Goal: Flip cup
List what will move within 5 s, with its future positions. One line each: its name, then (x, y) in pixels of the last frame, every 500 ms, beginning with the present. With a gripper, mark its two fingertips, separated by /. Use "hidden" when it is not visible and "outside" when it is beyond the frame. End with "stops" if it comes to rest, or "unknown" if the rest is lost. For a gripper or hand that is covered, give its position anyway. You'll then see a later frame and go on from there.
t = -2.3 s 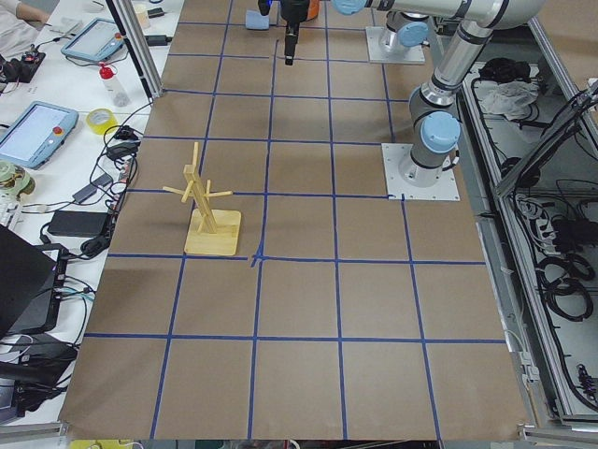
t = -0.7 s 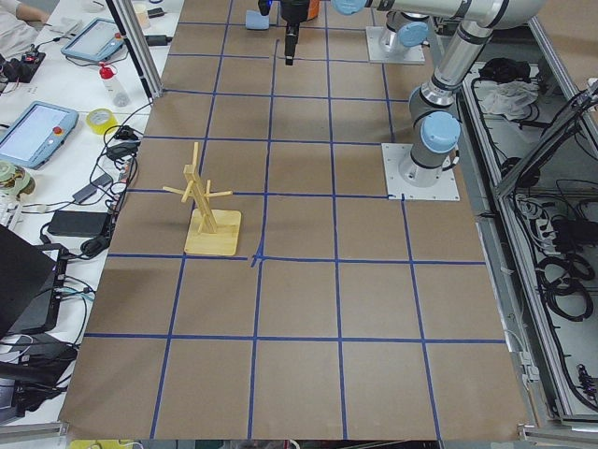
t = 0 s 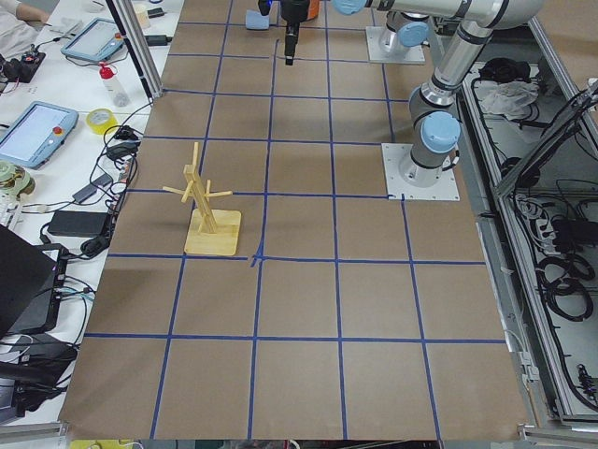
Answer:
light blue cup: (257, 20) (257, 20) (257, 20) (257, 20) (257, 20) (255, 22) (252, 25) (249, 28) (248, 55) (253, 76) (260, 95)
robot's right gripper: outside outside outside outside (255, 18)/(259, 8) (256, 26)/(258, 17) (254, 26)/(255, 18) (251, 35)/(246, 25) (258, 62)/(246, 54) (260, 84)/(242, 80) (268, 97)/(250, 96)

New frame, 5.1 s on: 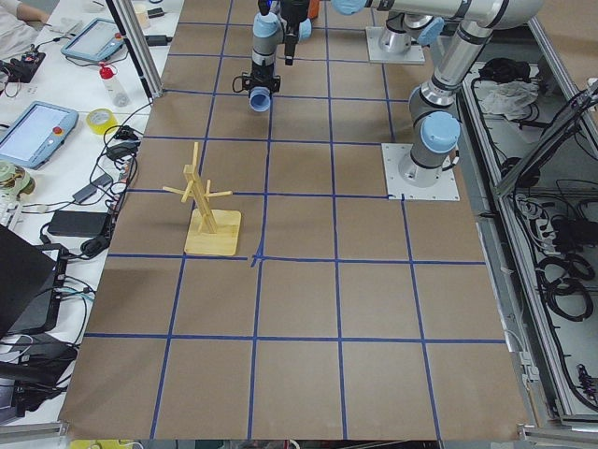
robot's left gripper: (289, 66)/(291, 47) (289, 66)/(291, 47) (289, 67)/(292, 48) (289, 66)/(291, 47) (279, 61)/(281, 36) (267, 66)/(268, 38) (261, 84)/(264, 57) (256, 91)/(261, 66) (250, 101)/(254, 77) (258, 107)/(256, 85) (260, 110)/(257, 89)
robot's right gripper: (270, 98)/(251, 97) (275, 100)/(257, 100) (277, 97)/(256, 96) (274, 67)/(252, 64) (274, 22)/(252, 15) outside outside outside outside stops

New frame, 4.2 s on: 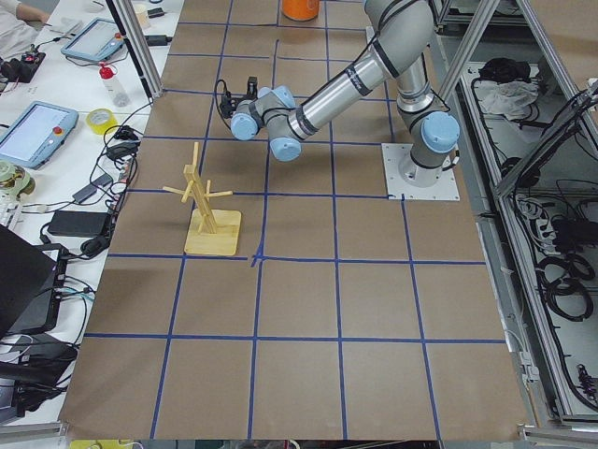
light blue cup: (266, 102) (266, 102) (266, 102) (266, 102) (266, 101) (266, 100) (266, 98) (261, 101) (251, 110) (242, 118) (233, 137)
robot's left gripper: (254, 105)/(254, 82) (259, 108)/(256, 87) (262, 109)/(258, 89) (264, 107)/(260, 87) (264, 105)/(261, 88) (262, 100)/(260, 87) (260, 93)/(260, 92) (259, 90)/(259, 89) (247, 92)/(247, 91) (240, 107)/(240, 106) (231, 125)/(231, 124)

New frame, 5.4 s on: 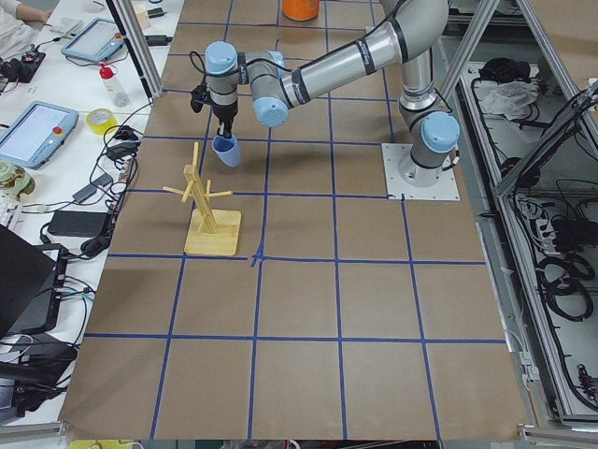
robot's left gripper: (228, 138)/(228, 137) (226, 145)/(226, 144) (227, 149)/(228, 148) (228, 151)/(230, 146) (227, 154)/(232, 138) (230, 136)/(237, 117) (254, 109)/(259, 89) (278, 75)/(283, 57) (288, 62)/(293, 45) (278, 63)/(283, 46) (271, 64)/(277, 46)

